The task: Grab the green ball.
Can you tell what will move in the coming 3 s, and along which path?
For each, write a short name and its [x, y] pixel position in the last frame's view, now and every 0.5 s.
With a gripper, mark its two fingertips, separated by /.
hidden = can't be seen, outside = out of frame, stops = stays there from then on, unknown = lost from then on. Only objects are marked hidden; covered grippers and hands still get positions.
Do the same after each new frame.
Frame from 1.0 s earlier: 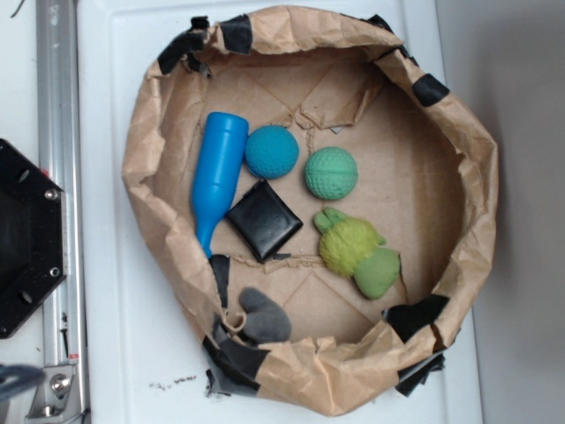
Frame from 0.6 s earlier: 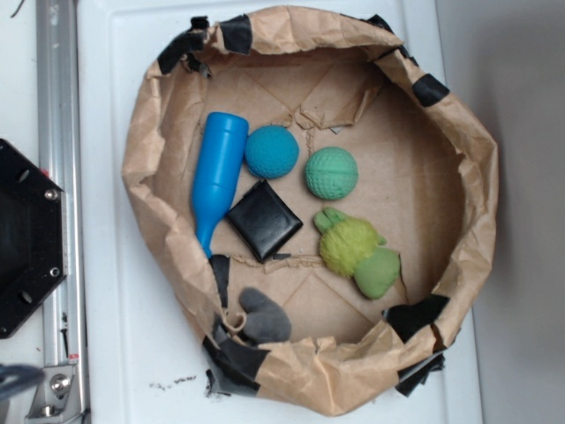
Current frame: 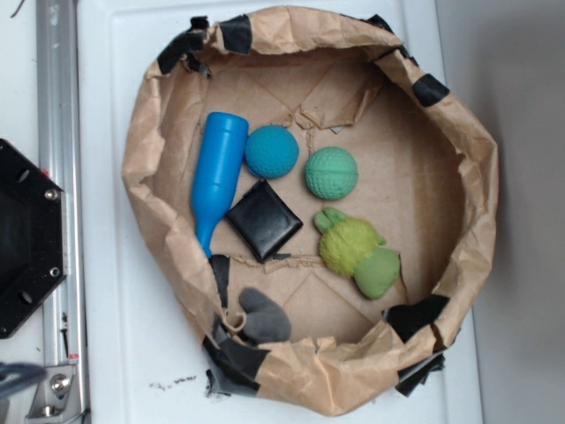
green dimpled ball: [331, 173] [331, 173] [331, 173] [331, 173] hidden hidden [325, 147]
black robot gripper: outside outside [148, 212]/[185, 35] [287, 206]/[313, 103] [320, 201]/[338, 138] [324, 193]/[337, 140] [318, 179]/[334, 113]

